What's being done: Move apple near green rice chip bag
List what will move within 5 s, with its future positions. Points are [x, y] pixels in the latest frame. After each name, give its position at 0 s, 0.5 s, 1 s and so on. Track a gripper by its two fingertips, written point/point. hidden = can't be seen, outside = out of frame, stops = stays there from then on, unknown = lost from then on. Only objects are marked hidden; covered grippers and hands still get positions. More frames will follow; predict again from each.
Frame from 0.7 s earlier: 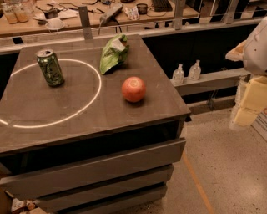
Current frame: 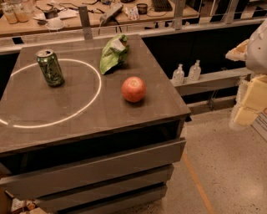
red apple: [133, 89] [133, 89] [133, 89] [133, 89] [133, 89] [133, 89] [133, 89] [128, 92] [129, 83] [133, 69] [132, 60]
robot gripper: [234, 127]/[227, 56] [217, 126]/[218, 62] [201, 124]/[209, 68] [185, 122]/[198, 71] [169, 115]/[183, 66] [152, 110]/[167, 64] [133, 109]/[146, 68] [122, 103]/[130, 78] [120, 91]/[127, 72] [122, 75]/[131, 58] [121, 65]/[132, 50]

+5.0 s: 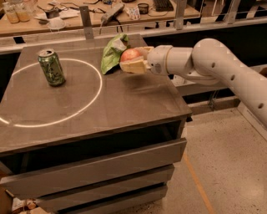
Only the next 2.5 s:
red apple: [132, 60] [124, 63] [123, 65] [126, 66] stops
robot gripper: [121, 65]/[132, 50] [114, 68]/[125, 54] [112, 72]/[127, 54] [114, 77]/[132, 53] [118, 78]/[139, 50] [121, 77]/[144, 46]

